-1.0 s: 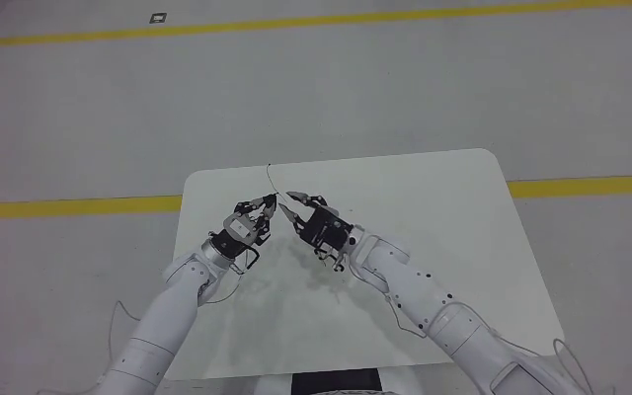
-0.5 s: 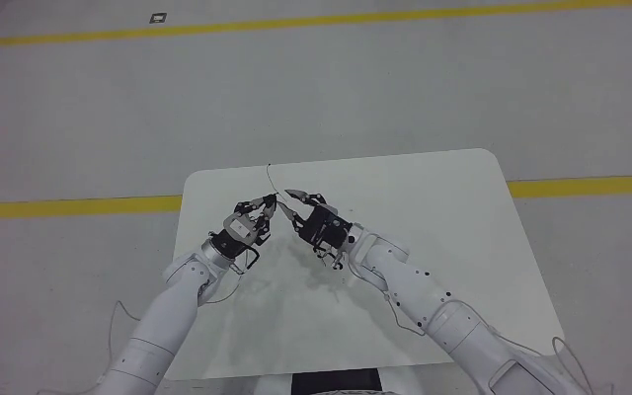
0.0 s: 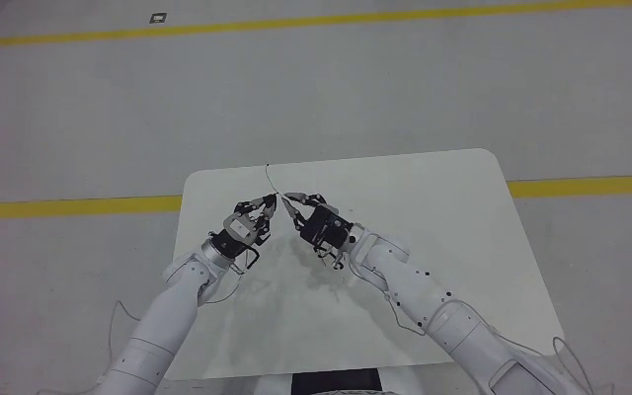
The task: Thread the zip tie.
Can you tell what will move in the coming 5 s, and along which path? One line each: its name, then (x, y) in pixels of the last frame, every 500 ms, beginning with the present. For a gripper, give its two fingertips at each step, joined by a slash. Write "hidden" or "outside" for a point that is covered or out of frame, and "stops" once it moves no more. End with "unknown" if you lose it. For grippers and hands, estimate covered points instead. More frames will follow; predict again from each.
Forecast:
thin black zip tie: (273, 184) (274, 188) (280, 191) (286, 192) (290, 191) (293, 191) stops
robot's right gripper: (279, 192)/(283, 188) (285, 189)/(286, 189) (295, 186)/(296, 186) (301, 186)/(302, 186) (303, 186)/(304, 186) (307, 186)/(307, 186) (312, 185)/(312, 185) (316, 182)/(317, 182) (319, 180)/(319, 180) (324, 180)/(324, 179) (309, 203)/(351, 163)

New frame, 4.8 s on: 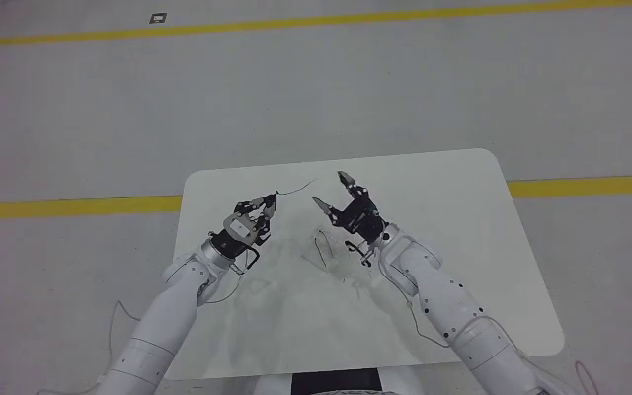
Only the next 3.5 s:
robot's right gripper: (311, 194)/(339, 168) (332, 191)/(375, 163) (346, 177)/(379, 169) (379, 152)/(379, 171) stops

